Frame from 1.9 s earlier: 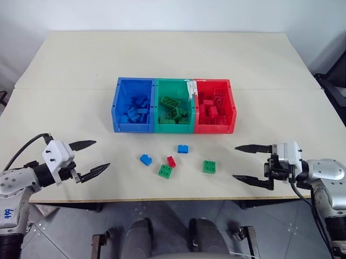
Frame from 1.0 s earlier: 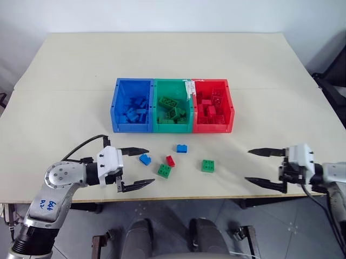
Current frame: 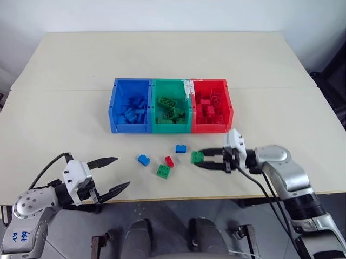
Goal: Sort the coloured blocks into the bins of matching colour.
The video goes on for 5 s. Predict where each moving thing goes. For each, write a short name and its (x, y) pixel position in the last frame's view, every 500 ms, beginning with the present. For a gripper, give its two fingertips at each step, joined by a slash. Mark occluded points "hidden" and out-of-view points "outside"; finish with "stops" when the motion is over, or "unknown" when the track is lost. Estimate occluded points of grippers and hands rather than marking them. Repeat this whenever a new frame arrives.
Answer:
green square block: (197, 157) (191, 140) (185, 123) (179, 113) (178, 113) (177, 113) hidden hidden hidden (175, 113) (179, 113)
small blue block: (181, 149) (181, 149) (182, 149) (180, 148) (180, 148) (179, 149) (145, 116) (122, 114) (124, 115) (125, 115) (130, 115)
left gripper: (118, 158)/(130, 182) (129, 154)/(139, 179) (140, 150)/(148, 176) (142, 147)/(149, 172) (120, 151)/(132, 174) (102, 155)/(119, 175) (95, 149)/(116, 166) (91, 153)/(113, 166) (106, 146)/(123, 164) (121, 140)/(133, 162) (118, 143)/(126, 168)
right gripper: (198, 151)/(194, 164) (218, 150)/(213, 167) (239, 149)/(232, 171) (249, 148)/(242, 172) (209, 145)/(204, 165) (177, 144)/(174, 158) (147, 112)/(143, 121) (132, 90)/(122, 101) (184, 116)/(176, 134) (236, 143)/(230, 168) (240, 149)/(237, 176)

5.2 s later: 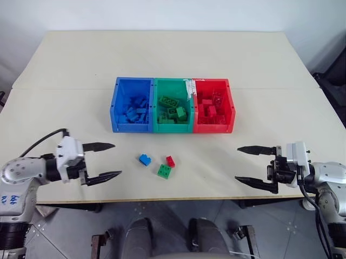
small red block: (170, 161) (172, 161) (172, 161) (180, 158) (198, 127) (216, 95) (210, 103) stops
green square block: (164, 172) (166, 170) (167, 171) (168, 171) (166, 171) (165, 171) (164, 171) (164, 170) (165, 170) (166, 170) (169, 150)
left gripper: (116, 146)/(122, 172) (172, 134)/(167, 161) (181, 143)/(171, 165) (180, 154)/(176, 159) (195, 123)/(195, 129) (209, 88)/(213, 97) (178, 91)/(187, 112) (107, 132)/(116, 156) (133, 143)/(137, 165) (159, 155)/(158, 174) (170, 145)/(171, 156)
right gripper: (237, 149)/(235, 177) (254, 163)/(249, 193) (248, 157)/(240, 187) (242, 151)/(234, 181) (253, 142)/(239, 166) (264, 132)/(244, 151) (246, 130)/(231, 153) (221, 141)/(219, 171) (228, 148)/(225, 178) (235, 155)/(232, 184) (241, 149)/(234, 176)

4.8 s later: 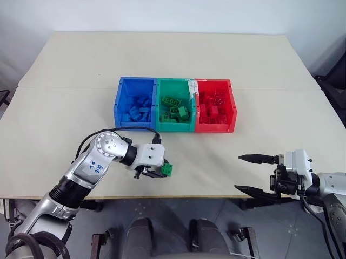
green square block: (167, 169) (172, 121) (180, 102) stops
small blue block: hidden (149, 156) (147, 158) (144, 159) (144, 158) (143, 159) (146, 158) (147, 154) (143, 134) (139, 113) (137, 105)
left gripper: (170, 164)/(167, 176) (171, 116)/(176, 127) (178, 91)/(189, 104) (141, 109)/(152, 130) (95, 139)/(108, 161) (129, 141)/(129, 166) (146, 147)/(143, 163) (147, 148)/(145, 156) (137, 124)/(143, 132) (128, 99)/(141, 108) (118, 90)/(136, 102)
right gripper: (238, 157)/(234, 186) (246, 136)/(234, 161) (252, 125)/(234, 148) (236, 129)/(225, 155) (220, 141)/(218, 170) (222, 148)/(221, 177) (226, 151)/(223, 180) (227, 147)/(222, 175) (226, 133)/(217, 160) (224, 119)/(212, 144) (224, 117)/(211, 142)

